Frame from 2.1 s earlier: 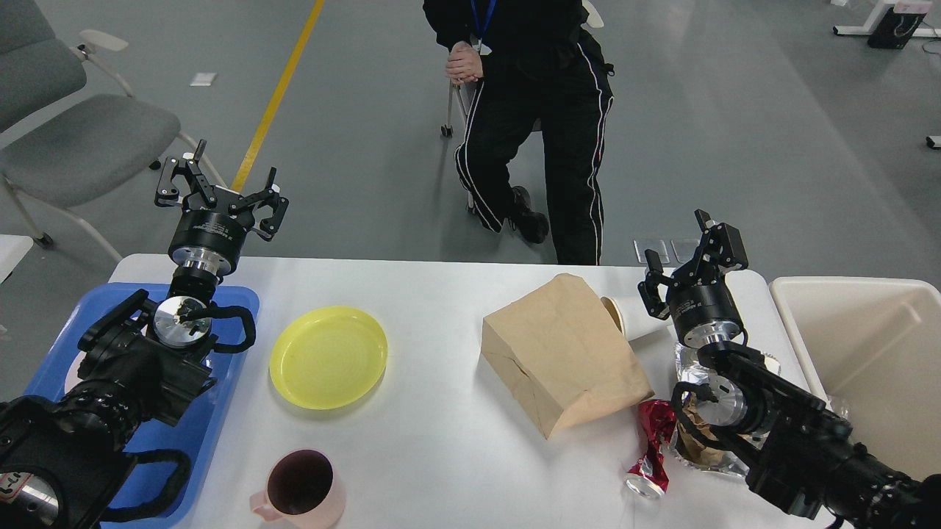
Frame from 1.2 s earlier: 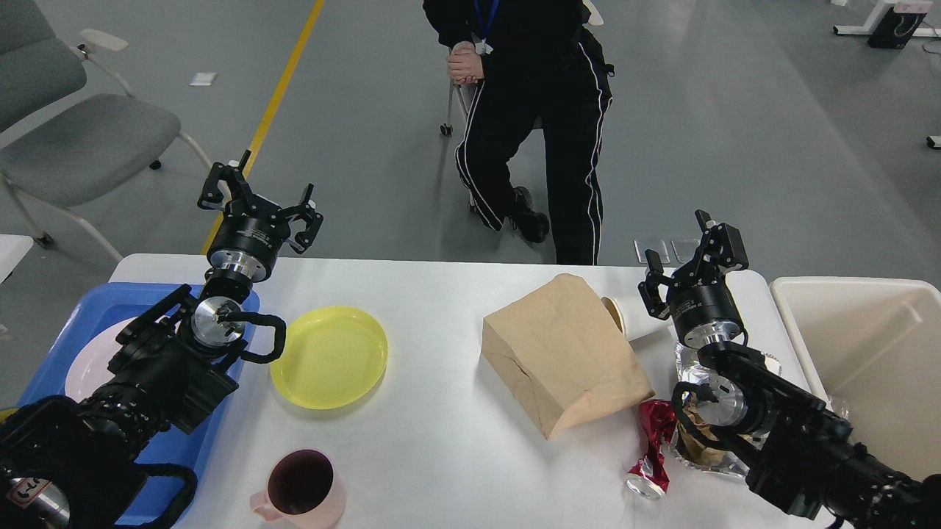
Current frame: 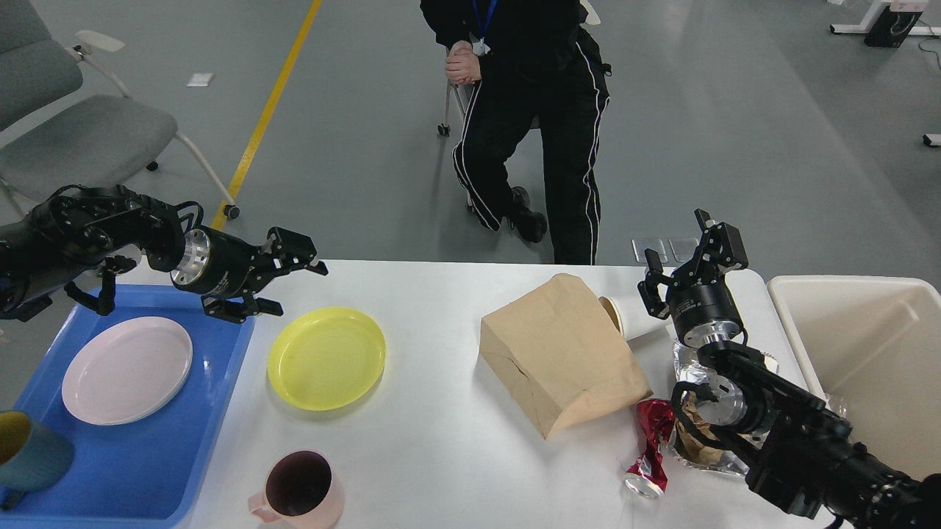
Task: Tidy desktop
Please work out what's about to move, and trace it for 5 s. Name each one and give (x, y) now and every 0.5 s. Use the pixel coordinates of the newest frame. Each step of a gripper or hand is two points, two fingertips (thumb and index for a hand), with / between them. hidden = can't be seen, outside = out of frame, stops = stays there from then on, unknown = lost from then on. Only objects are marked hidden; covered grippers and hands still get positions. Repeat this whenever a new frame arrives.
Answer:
pink mug: (303, 491) (303, 491) (303, 491) (303, 491) (303, 491) (303, 491) (303, 491) (304, 497) (307, 488) (302, 407) (270, 288)
robot's left gripper: (319, 287)/(275, 322) (265, 338)/(201, 358) (275, 339)/(206, 339) (306, 391)/(242, 371) (305, 438)/(241, 419) (304, 463)/(240, 444) (296, 484)/(256, 472) (282, 499)/(266, 494) (283, 496)/(283, 496) (281, 387)/(281, 387) (226, 274)/(226, 274)

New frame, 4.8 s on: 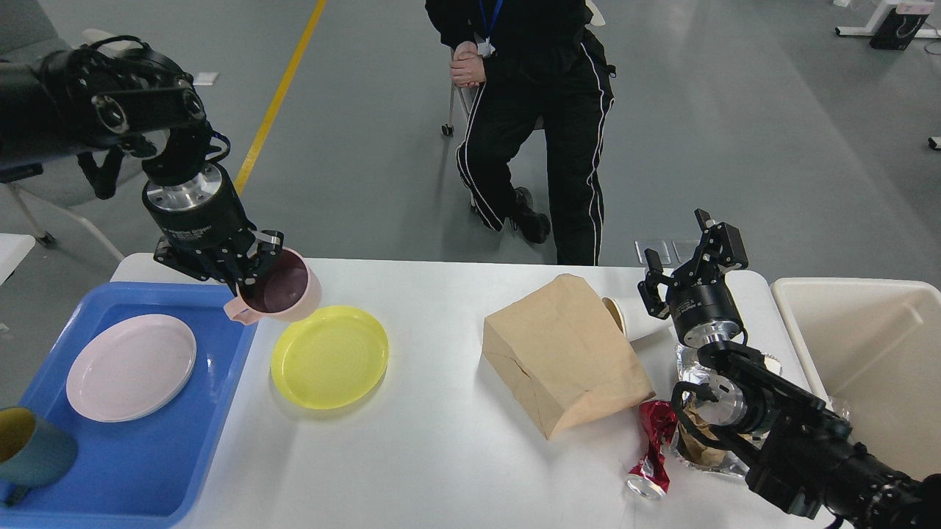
pink mug: (279, 288) (252, 288) (264, 314) (269, 326) (264, 334) (226, 367) (197, 408) (113, 431) (106, 455) (142, 448) (143, 457)
robot's left gripper: (248, 292)/(248, 292) (219, 298)/(219, 298) (236, 320)/(236, 320) (238, 331)/(238, 331) (233, 338)/(233, 338) (196, 376)/(196, 376) (166, 418)/(166, 418) (72, 451)/(72, 451) (69, 472)/(67, 473) (112, 462)/(104, 466) (136, 462)/(88, 481)

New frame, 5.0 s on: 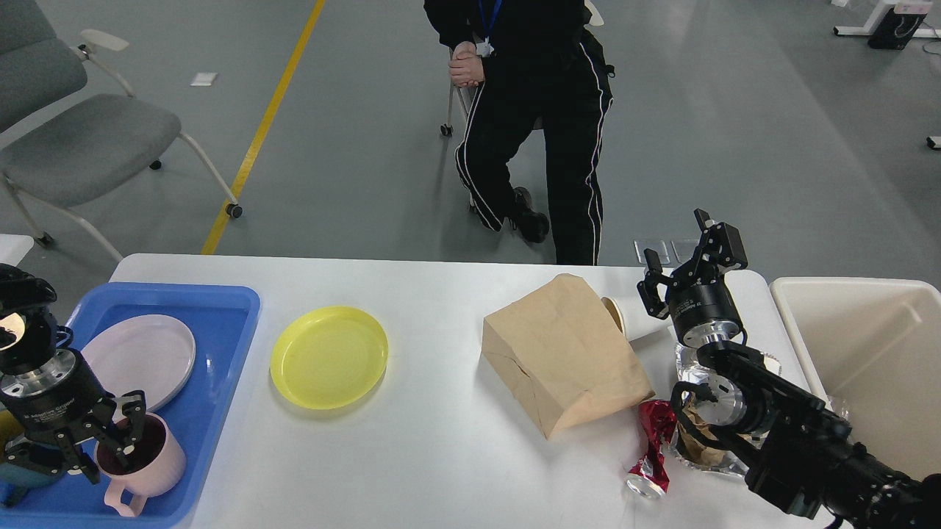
yellow plate: (328, 357) (328, 357) (328, 357) (328, 357) (328, 357) (333, 370) (345, 403) (348, 401) (328, 346) (279, 226) (186, 266)
robot's left gripper: (137, 461)/(87, 481) (119, 359)/(38, 375) (161, 259)/(86, 268) (288, 334)/(227, 339) (306, 383)/(250, 394) (301, 393)/(272, 399) (295, 416)/(288, 417) (290, 413)/(290, 413) (264, 342)/(264, 342) (197, 189)/(197, 189) (92, 287)/(92, 287)

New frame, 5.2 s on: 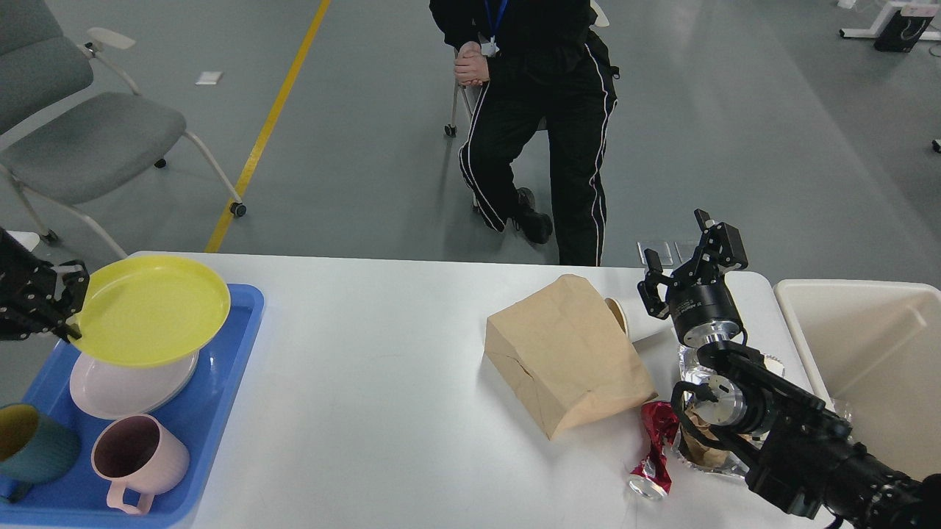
yellow plate: (150, 310) (103, 352) (109, 337) (125, 350) (129, 366) stops
robot's left gripper: (63, 351)/(63, 351) (23, 383)/(23, 383) (42, 367)/(42, 367) (66, 355)/(38, 371) (79, 314)/(21, 352) (129, 251)/(105, 305) (147, 187)/(176, 241) (123, 122)/(180, 165) (192, 144)/(243, 184) (180, 158)/(235, 193) (218, 175)/(271, 207)

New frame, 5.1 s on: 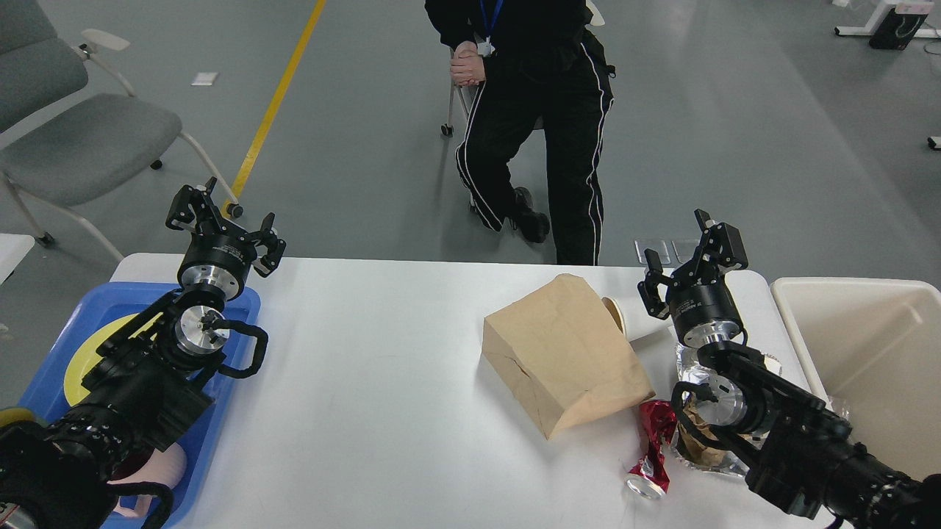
robot's right gripper: (695, 205)/(649, 242) (695, 205)/(649, 242) (695, 205)/(649, 242) (694, 205)/(649, 242) (700, 204)/(655, 241) (719, 175)/(671, 213) (731, 183)/(685, 220) (723, 191)/(678, 229) (753, 181)/(700, 216) (735, 170)/(693, 212) (679, 260)/(706, 303)

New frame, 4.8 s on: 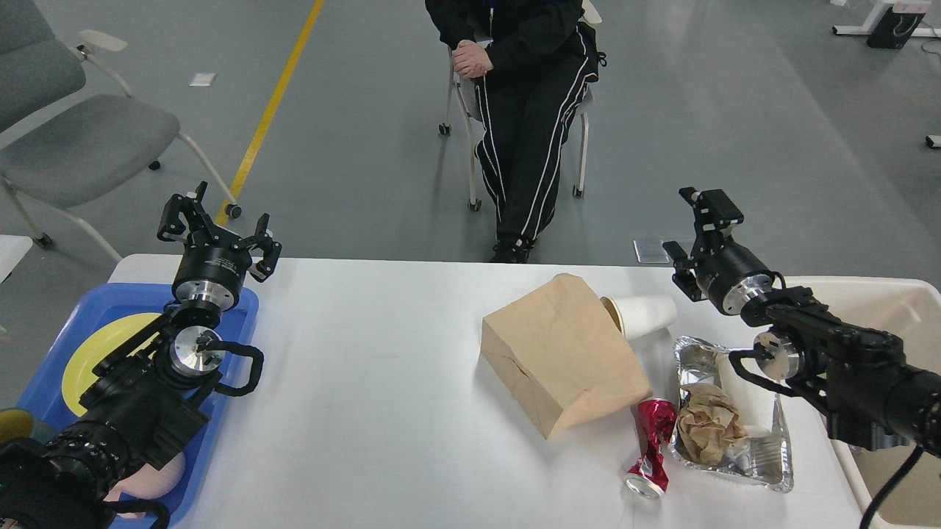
brown paper bag: (565, 354) (565, 354) (565, 354) (565, 354) (565, 354) (565, 354) (565, 354) (564, 354) (557, 354) (552, 319) (624, 163)
hand on the left: (472, 47)/(476, 65) (471, 42)/(475, 59) (458, 41)/(463, 59) (449, 42)/(455, 59) (444, 57)/(448, 76) (443, 54)/(445, 75) (450, 46)/(450, 66) (451, 40)/(453, 59) (458, 53)/(460, 71) (462, 63)/(463, 83) (459, 59)/(460, 80)
hand on the right: (460, 46)/(451, 57) (460, 40)/(450, 54) (449, 40)/(440, 55) (441, 40)/(432, 55) (436, 57)/(427, 71) (435, 52)/(428, 70) (447, 41)/(445, 60) (452, 37)/(448, 54) (453, 52)/(444, 65) (455, 59)/(447, 75) (451, 56)/(446, 75)
robot's right gripper: (667, 200)/(662, 249) (697, 263)/(737, 302) (638, 281)/(689, 313) (656, 215)/(724, 235) (571, 252)/(642, 250) (539, 352)/(597, 339) (545, 386)/(600, 365) (538, 405)/(588, 388) (552, 392)/(552, 392) (544, 362)/(544, 362) (612, 176)/(612, 176)

